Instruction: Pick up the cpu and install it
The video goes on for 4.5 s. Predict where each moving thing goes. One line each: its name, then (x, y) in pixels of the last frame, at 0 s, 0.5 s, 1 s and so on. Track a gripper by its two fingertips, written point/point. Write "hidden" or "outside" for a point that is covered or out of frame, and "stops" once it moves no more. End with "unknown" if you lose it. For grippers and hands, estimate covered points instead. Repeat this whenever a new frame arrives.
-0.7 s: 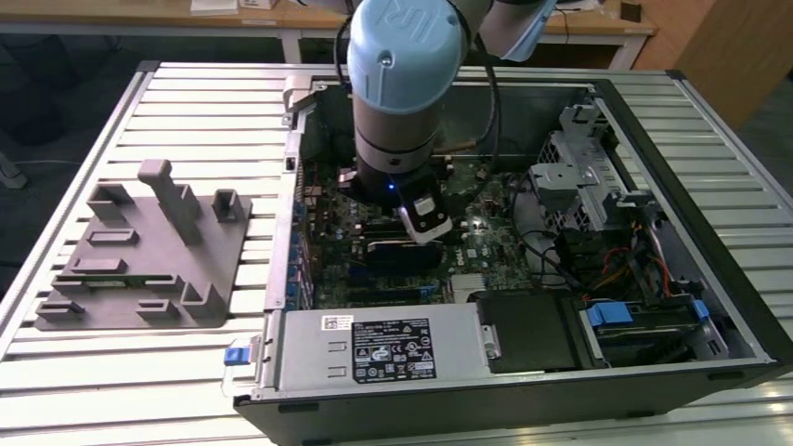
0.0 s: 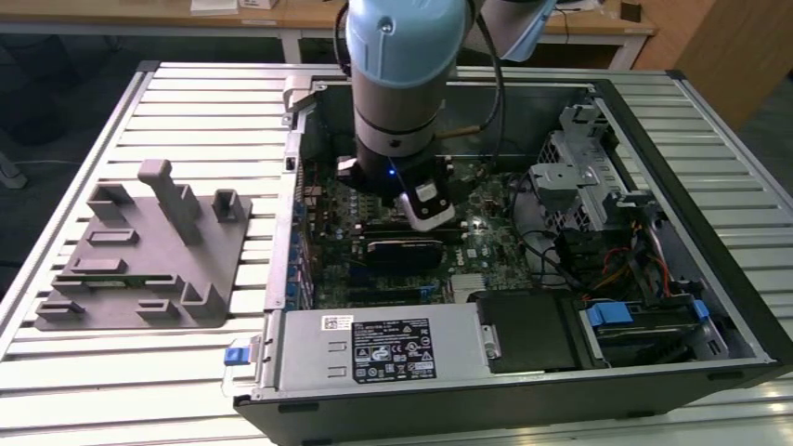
gripper: (387, 201)/(387, 201) (388, 201)/(388, 201) (391, 203)/(391, 202) (396, 200)/(395, 200) (401, 198)/(401, 198) (407, 198)/(407, 198) (411, 196)/(411, 196) (415, 195)/(415, 194) (420, 193)/(420, 193) (425, 191)/(424, 191)

